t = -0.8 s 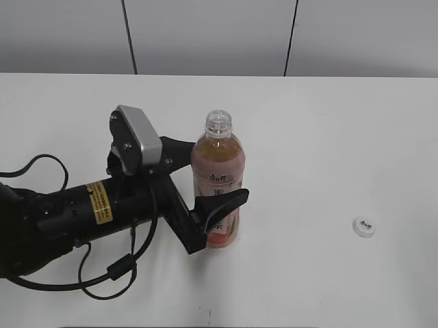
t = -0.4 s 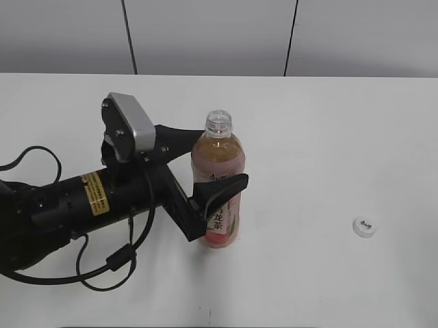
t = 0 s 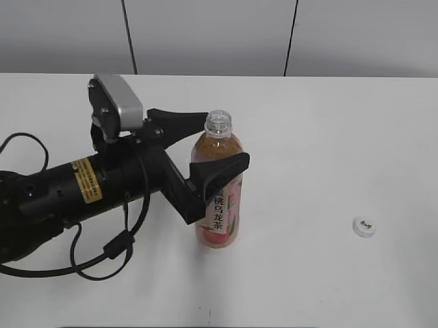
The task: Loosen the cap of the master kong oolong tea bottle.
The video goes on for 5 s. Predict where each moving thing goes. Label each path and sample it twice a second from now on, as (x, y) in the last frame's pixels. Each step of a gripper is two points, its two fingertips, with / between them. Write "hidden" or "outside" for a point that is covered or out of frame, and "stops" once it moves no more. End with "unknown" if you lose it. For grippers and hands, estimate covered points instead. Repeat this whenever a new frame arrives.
robot's left gripper: (217, 128)/(242, 158) (216, 101)/(242, 132) (196, 73)/(226, 103) (165, 53)/(198, 83) (97, 11)/(137, 32) outside outside stops

